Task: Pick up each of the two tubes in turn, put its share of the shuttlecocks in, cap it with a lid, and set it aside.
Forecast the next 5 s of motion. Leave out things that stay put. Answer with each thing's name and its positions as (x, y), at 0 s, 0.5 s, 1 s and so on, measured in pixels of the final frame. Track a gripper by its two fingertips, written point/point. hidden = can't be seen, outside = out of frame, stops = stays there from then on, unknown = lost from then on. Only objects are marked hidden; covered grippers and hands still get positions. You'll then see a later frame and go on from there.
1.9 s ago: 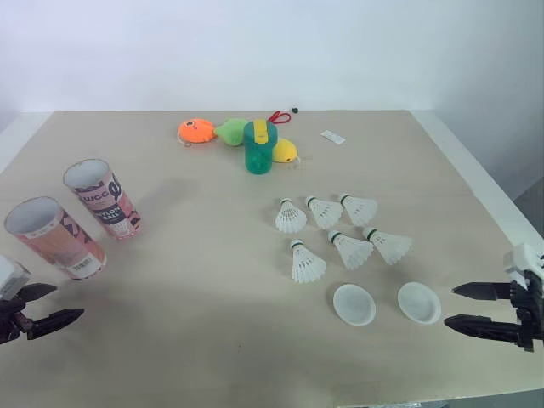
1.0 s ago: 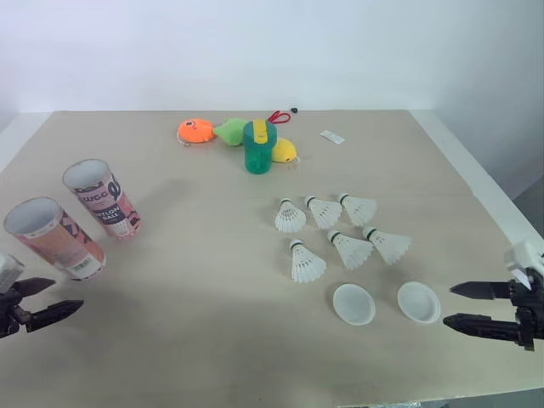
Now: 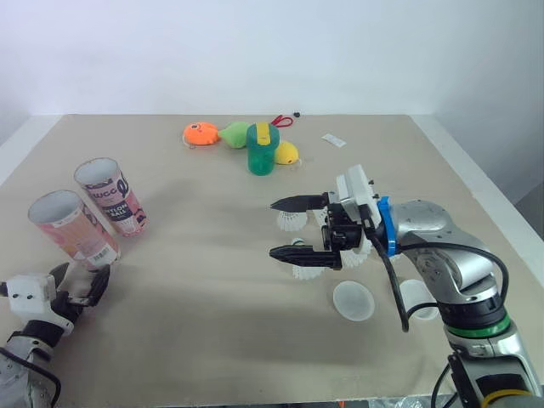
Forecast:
pink and orange tube: (74, 230) (77, 227) (80, 223) (78, 225) (104, 255) (136, 267) (152, 264) (163, 259) (169, 257) stops
pink tube with navy lettering: (110, 197) (111, 197) (112, 197) (109, 199) (105, 199) (98, 202) (100, 201) (106, 199) stops
white shuttlecock: (307, 261) (307, 261) (307, 260) (306, 261) (309, 265) (305, 265) (294, 261) (282, 256) (278, 253) stops
left gripper: (69, 263)/(109, 265) (77, 253)/(118, 252) (85, 243)/(127, 240) (85, 243)/(125, 239) (93, 272)/(131, 287) (118, 275)/(130, 303) (132, 269)/(138, 299) (142, 263)/(148, 292) (148, 260)/(154, 290) stops
right gripper: (270, 206)/(269, 252) (267, 205)/(264, 250) (264, 203)/(260, 247) (266, 207)/(261, 249) (300, 240)/(292, 283) (305, 275)/(289, 311) (301, 274)/(288, 297) (297, 265)/(291, 274) (295, 260)/(289, 266) (295, 258)/(284, 269) (294, 251)/(277, 269)

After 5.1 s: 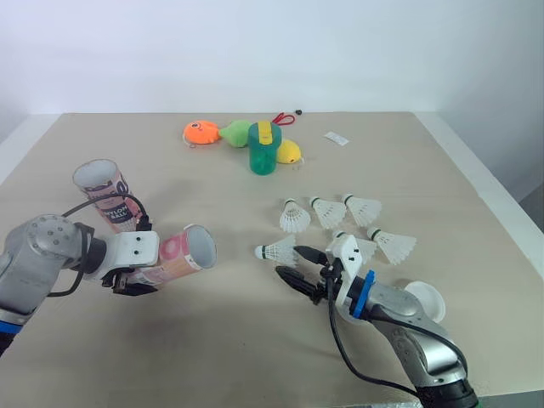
pink and orange tube: (172, 257) (172, 256) (174, 253) (176, 252) (177, 251) (179, 250) stops
white shuttlecock: (279, 252) (279, 251) (228, 223) hidden hidden hidden hidden hidden hidden hidden hidden
white shuttlecock: (294, 217) (294, 217) (294, 217) (294, 217) (294, 217) (294, 217) (293, 215) (289, 211) (259, 217) (232, 223) hidden
left gripper: (151, 259)/(158, 290) (151, 259)/(159, 290) (155, 258)/(162, 289) (157, 256)/(164, 287) (158, 255)/(166, 286) (159, 254)/(167, 285) stops
right gripper: (293, 247)/(275, 269) (280, 258)/(276, 261) (235, 231)/(231, 236) (244, 212)/(231, 240) (270, 211)/(248, 239) (287, 213)/(262, 230) (287, 210)/(265, 220) (282, 210)/(274, 215) (253, 222)/(249, 225) (240, 234)/(233, 240) (294, 242)/(275, 255)

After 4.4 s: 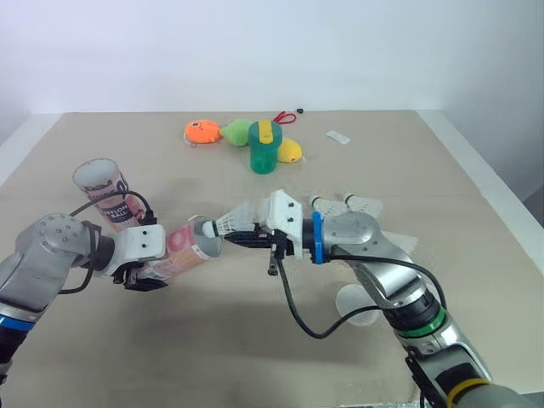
white shuttlecock: hidden hidden (360, 252) (360, 252) (360, 252) (353, 249) (348, 236) (284, 221) hidden hidden hidden
right gripper: (229, 233)/(224, 237) (283, 240)/(267, 252) (338, 248)/(309, 267) (367, 251)/(333, 269) (366, 253)/(329, 260) (347, 249)/(328, 251) (335, 234)/(330, 237) (275, 226)/(271, 230) (226, 228)/(222, 233) (210, 232)/(208, 237) (193, 236)/(193, 241)

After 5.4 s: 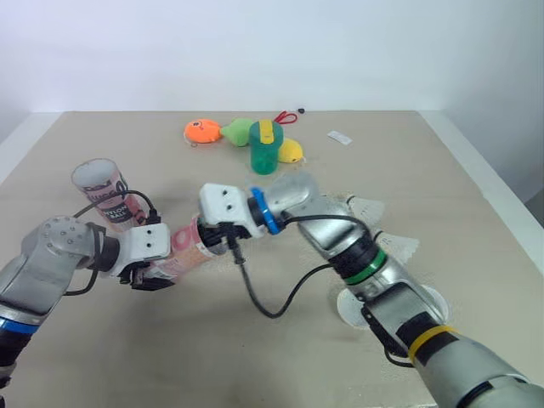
pink and orange tube: (184, 248) (210, 237) (234, 235) (247, 234) (246, 235) (247, 235) (249, 235) stops
white shuttlecock: hidden (222, 224) (238, 220) (247, 218) (246, 219) (246, 219) hidden hidden hidden hidden hidden
white round lid: (358, 308) (359, 309) (358, 306) (356, 305) (341, 275) (310, 230) (289, 223) (267, 217) (254, 214) stops
left gripper: (167, 252)/(176, 283) (197, 249)/(207, 276) (229, 248)/(246, 270) (247, 248)/(269, 267) stops
right gripper: (196, 230)/(196, 236) (267, 226)/(265, 232) (316, 249)/(318, 277) (345, 272)/(348, 299) (332, 255)/(331, 260) (304, 208)/(302, 213) (281, 202)/(280, 208) (258, 197)/(258, 203) (244, 194)/(244, 200) (243, 196)/(243, 202) (242, 188)/(245, 206)

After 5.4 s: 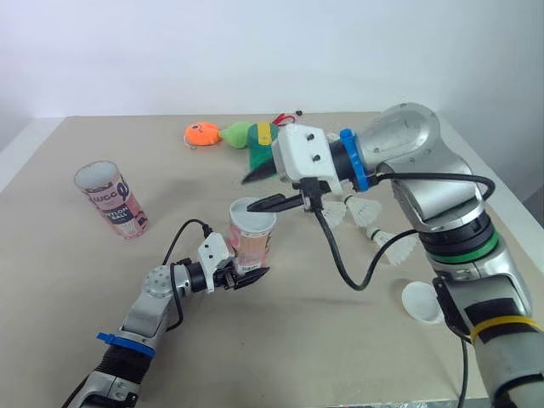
pink and orange tube: (252, 236) (251, 237) (252, 240) (242, 240) (232, 241) (231, 242) (293, 199) (396, 191) (503, 227) (509, 235) (486, 219)
pink tube with navy lettering: (111, 200) (111, 200) (112, 204) (102, 204) (92, 205) (88, 205) (95, 200) (101, 198) (103, 201) (108, 199) (91, 206)
white shuttlecock: (329, 212) (329, 213) (330, 215) (326, 214) (323, 214) (320, 212) (324, 210) (327, 210) (326, 212) (329, 212) (314, 209)
white round lid: (252, 215) (251, 216) (253, 218) (242, 220) (231, 222) (231, 225) (305, 175) (419, 164) (530, 202) (541, 211) (515, 196)
left gripper: (249, 249)/(270, 268) (249, 250)/(270, 268) (250, 252)/(271, 272) (237, 254)/(252, 281) (224, 255)/(233, 290) (221, 256)/(226, 294) (235, 215)/(246, 254) (274, 192)/(289, 233) (324, 200)/(340, 242) (316, 203)/(333, 243) (261, 200)/(284, 230)
right gripper: (241, 183)/(246, 208) (245, 214)/(246, 219) (244, 208)/(244, 213) (244, 224)/(240, 243) (244, 240)/(236, 272) (242, 249)/(232, 282) (293, 220)/(271, 243) (386, 213)/(357, 229) (484, 237)/(457, 248) (493, 254)/(458, 263) (432, 197)/(396, 216)

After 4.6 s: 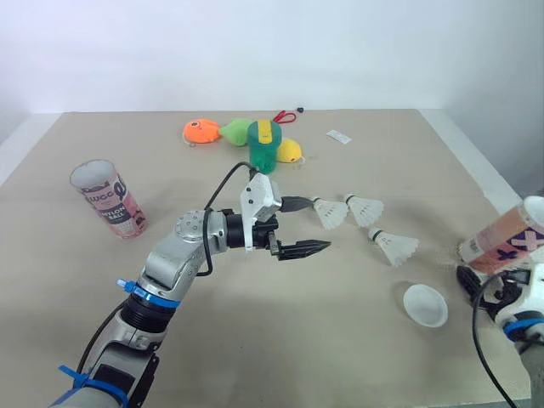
pink and orange tube: (510, 236) (480, 215) (493, 225) (503, 233) (502, 233) (501, 232) (499, 229) (497, 227) stops
pink tube with navy lettering: (109, 199) (87, 208) (98, 202) (106, 196) (106, 197) (108, 201) (133, 218) (158, 235) (178, 248) stops
white shuttlecock: (330, 212) (310, 208) hidden hidden hidden hidden hidden hidden (318, 206) (294, 201) (248, 216)
white round lid: (542, 212) (507, 192) (523, 202) (536, 209) (534, 208) (533, 208) (531, 206) (528, 204) stops
left gripper: (314, 203)/(332, 243) (248, 200)/(272, 227) (168, 219)/(201, 228) (104, 229)/(144, 225) (107, 212)/(143, 209) (110, 214)/(140, 211) (127, 227)/(149, 236) (145, 240)/(158, 261) (159, 251)/(165, 281) stops
right gripper: (496, 258)/(458, 266) (416, 181)/(381, 204) (330, 192)/(307, 226) (261, 200)/(247, 242) (260, 197)/(245, 236) (268, 193)/(250, 229) (289, 198)/(266, 224) (309, 203)/(281, 220) (320, 207)/(297, 214) (292, 208)/(287, 211) (254, 225)/(249, 229)

